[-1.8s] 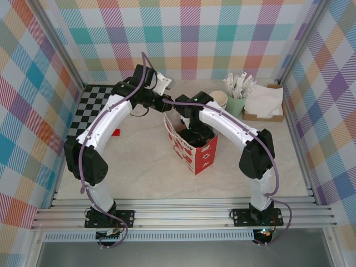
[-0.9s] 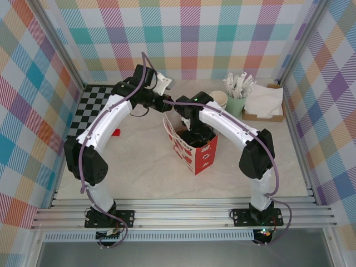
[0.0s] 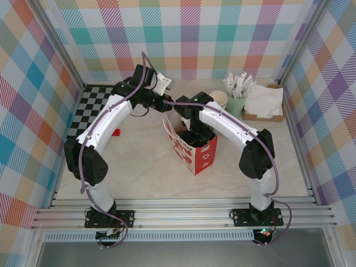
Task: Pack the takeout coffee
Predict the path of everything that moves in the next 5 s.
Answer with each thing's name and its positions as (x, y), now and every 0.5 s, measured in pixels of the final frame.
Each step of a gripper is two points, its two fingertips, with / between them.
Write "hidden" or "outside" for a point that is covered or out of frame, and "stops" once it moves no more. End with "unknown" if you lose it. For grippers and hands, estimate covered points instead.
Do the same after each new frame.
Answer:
robot's right gripper: (190, 151)/(205, 144) (190, 152)/(205, 145) (190, 152)/(205, 145) (190, 152)/(205, 145) (190, 152)/(205, 146) (191, 154)/(205, 148) (191, 155)/(206, 149) stops

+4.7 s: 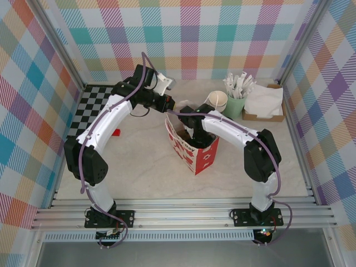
robot's right gripper: (192, 157)/(207, 151) (192, 157)/(207, 151) (192, 157)/(207, 151) (192, 156)/(206, 150) (192, 155)/(206, 149) (190, 155)/(207, 149) (188, 153)/(207, 146) (189, 148)/(208, 141) (187, 141)/(207, 133) (186, 129)/(206, 120) (193, 109)/(215, 98)

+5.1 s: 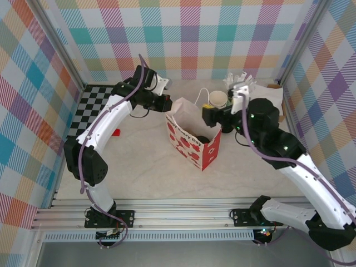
red and white paper bag: (194, 133) (186, 129) (172, 132) (174, 134) (176, 135) stops
coffee cup with black lid: (201, 146) hidden (184, 142) (185, 143) stops
robot's left gripper: (172, 107)/(172, 107) (160, 110)/(160, 110) (147, 116)/(147, 116) (153, 120)/(153, 120) (138, 125)/(152, 117) (131, 124)/(149, 116) (133, 123)/(152, 115) (136, 122)/(155, 115) stops
robot's right gripper: (205, 105)/(228, 97) (233, 116)/(255, 123) (234, 99)/(249, 107) (249, 84)/(260, 89) (248, 87)/(253, 89) (249, 90)/(251, 90) (253, 87)/(253, 87) (253, 86)/(254, 87) (253, 85)/(263, 88) (250, 87)/(254, 90) (254, 89)/(255, 90)

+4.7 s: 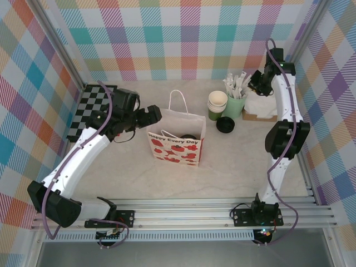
white paper-wrapped straw: (244, 92) (244, 92) (244, 92) (244, 92) (244, 92) (244, 93) (244, 93) (248, 91) (249, 88) (216, 102) (181, 117)
robot's left gripper: (138, 121)/(157, 115) (138, 122)/(157, 115) (138, 122)/(158, 115) (139, 122)/(158, 115) (139, 122)/(158, 115) (139, 122)/(158, 115) (139, 122)/(158, 115) (143, 122)/(162, 116) (144, 122)/(162, 116) (111, 126)/(130, 114) (117, 150)/(134, 137)
robot's right gripper: (251, 88)/(253, 90) (255, 87)/(257, 88) (254, 89)/(258, 92) (255, 87)/(259, 90) (253, 88)/(257, 91) (252, 89)/(256, 92) (253, 92)/(253, 92) (263, 84)/(263, 84) (257, 82)/(257, 82) (229, 103)/(229, 103) (192, 111)/(192, 111)

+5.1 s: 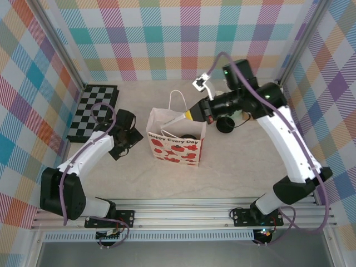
red and white paper bag: (176, 136) (176, 136) (183, 136) (187, 137) stops
coffee cup with black lid: (187, 144) (187, 144) (193, 144) (196, 144) stops
white paper-wrapped straw: (175, 120) (175, 142) hidden hidden hidden hidden hidden hidden hidden hidden hidden
white paper napkin: hidden (264, 101) (264, 101) (264, 101) (264, 101) (264, 101) (265, 101) (243, 94) (202, 111) (185, 121) (183, 114)
robot's left gripper: (120, 153)/(136, 140) (128, 155)/(144, 143) (134, 160)/(150, 148) (136, 158)/(151, 144) (126, 140)/(143, 127) (129, 124)/(146, 114) (138, 118)/(154, 112) (148, 117)/(164, 115) (155, 108)/(168, 119) (169, 95)/(169, 122) (182, 106)/(182, 106)
robot's right gripper: (186, 116)/(186, 116) (181, 132)/(188, 127) (219, 117)/(238, 121) (270, 108)/(282, 121) (275, 102)/(284, 107) (274, 107)/(277, 109) (284, 95)/(284, 95) (269, 73)/(269, 73) (216, 93)/(216, 93) (190, 103)/(190, 103) (175, 98)/(175, 98)

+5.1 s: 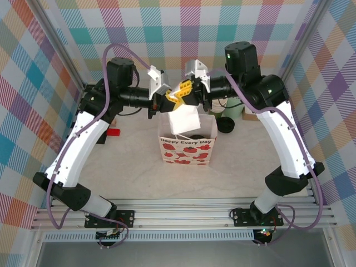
red and white paper bag: (187, 137) (187, 137) (186, 140) (186, 142) (185, 141) (185, 140) (180, 140) (180, 139) (181, 139) stops
white paper napkin: (183, 112) (179, 103) (175, 119) (175, 128) (175, 130) (176, 133) (174, 139) (175, 138) stops
robot's left gripper: (181, 102)/(181, 102) (174, 99)/(174, 99) (174, 117)/(174, 117) (175, 121)/(175, 121) (175, 120)/(175, 120) (171, 131)/(171, 131) (171, 128)/(167, 138) (173, 119)/(170, 133) (141, 96)/(157, 105) (145, 131)/(156, 127) (156, 136)/(159, 135)
robot's right gripper: (175, 96)/(176, 95) (192, 120)/(201, 100) (189, 145)/(191, 128) (190, 142)/(190, 134) (190, 139)/(190, 136) (191, 138)/(191, 135) (191, 138)/(192, 134) (191, 137)/(193, 131) (196, 125)/(210, 107) (199, 103)/(214, 101) (198, 111)/(206, 110)

